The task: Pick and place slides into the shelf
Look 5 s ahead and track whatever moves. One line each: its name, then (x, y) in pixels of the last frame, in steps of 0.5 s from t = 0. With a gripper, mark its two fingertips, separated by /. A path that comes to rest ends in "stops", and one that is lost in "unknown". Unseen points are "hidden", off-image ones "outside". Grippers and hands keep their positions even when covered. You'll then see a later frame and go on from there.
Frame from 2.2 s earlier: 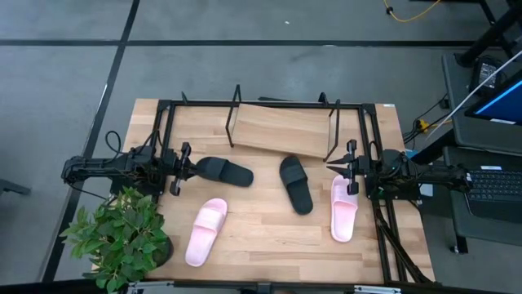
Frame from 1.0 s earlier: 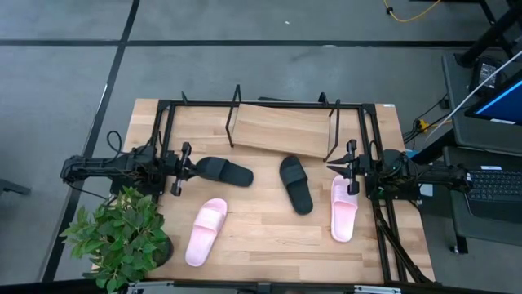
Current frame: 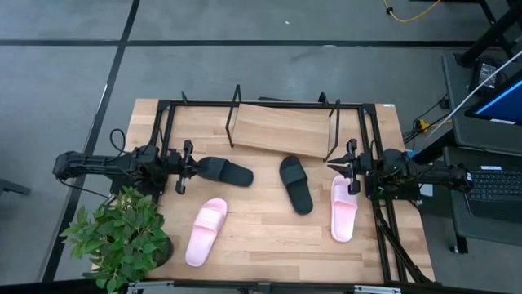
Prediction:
robot's left gripper: (210, 169)/(210, 169) (217, 160)/(217, 160) (236, 165)/(236, 165) (238, 164)/(238, 164) (238, 165)/(238, 165) (238, 157)/(238, 157) (238, 160)/(238, 160) (238, 163)/(238, 163) (237, 158)/(237, 158) stops
robot's right gripper: (328, 165)/(327, 162) (336, 161)/(336, 159) (333, 160)/(333, 160) (326, 165)/(326, 165) (323, 174)/(323, 174) (325, 180)/(325, 180) (331, 187)/(331, 187) (338, 199)/(338, 199) (339, 202)/(340, 201) (345, 201)/(346, 200) (344, 205)/(347, 196)

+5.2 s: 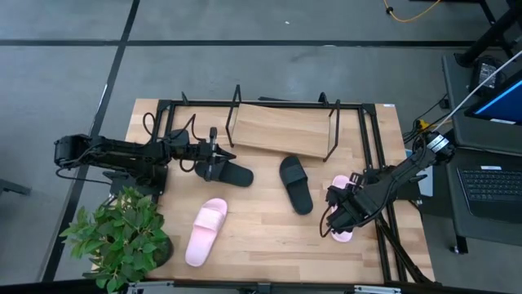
pink slide sandal: (343, 208) (343, 208) (343, 208) (343, 208) (343, 208) (343, 208) (343, 207) (337, 205) (330, 197) (315, 181) (310, 159)
robot's right gripper: (343, 205)/(347, 195) (343, 205)/(346, 197) (342, 207)/(345, 199) (342, 207)/(345, 199) (342, 206)/(345, 198) (346, 199)/(348, 196) (346, 199)/(347, 198) (343, 195)/(343, 194) (337, 186)/(338, 186) (321, 169)/(321, 169) (314, 145)/(314, 145)

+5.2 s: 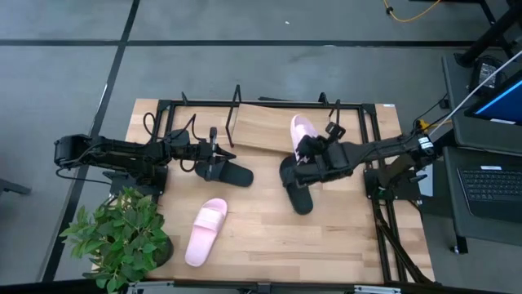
pink slide sandal: (308, 149) (310, 130) (315, 119) (316, 117) (313, 119) (312, 122) (315, 125) (322, 127) (322, 127) (322, 132) (321, 134)
robot's right gripper: (313, 138)/(313, 137) (316, 117)/(316, 117) (321, 107)/(322, 107) (323, 104)/(324, 104) (315, 108)/(316, 108) (315, 112)/(315, 111) (320, 115)/(320, 114) (329, 117)/(329, 116) (327, 117)/(327, 116) (327, 122)/(327, 122) (324, 124)/(325, 124)

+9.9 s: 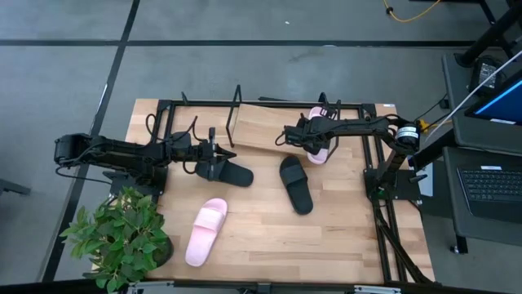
robot's left gripper: (237, 155)/(237, 155) (237, 155)/(237, 155) (237, 155)/(237, 155) (237, 155)/(237, 155) (237, 155)/(237, 155) (237, 155)/(237, 155) (237, 155)/(237, 155) (237, 156)/(237, 156) (236, 167)/(236, 167) (236, 173)/(236, 173) (237, 179)/(237, 179)
robot's right gripper: (322, 125)/(322, 124) (321, 125)/(321, 124) (320, 129)/(322, 125) (320, 129)/(323, 124) (318, 130)/(321, 126) (315, 129)/(317, 125) (310, 129)/(313, 125) (306, 131)/(306, 131) (296, 158)/(296, 158) (289, 174)/(289, 174) (289, 174)/(289, 174)

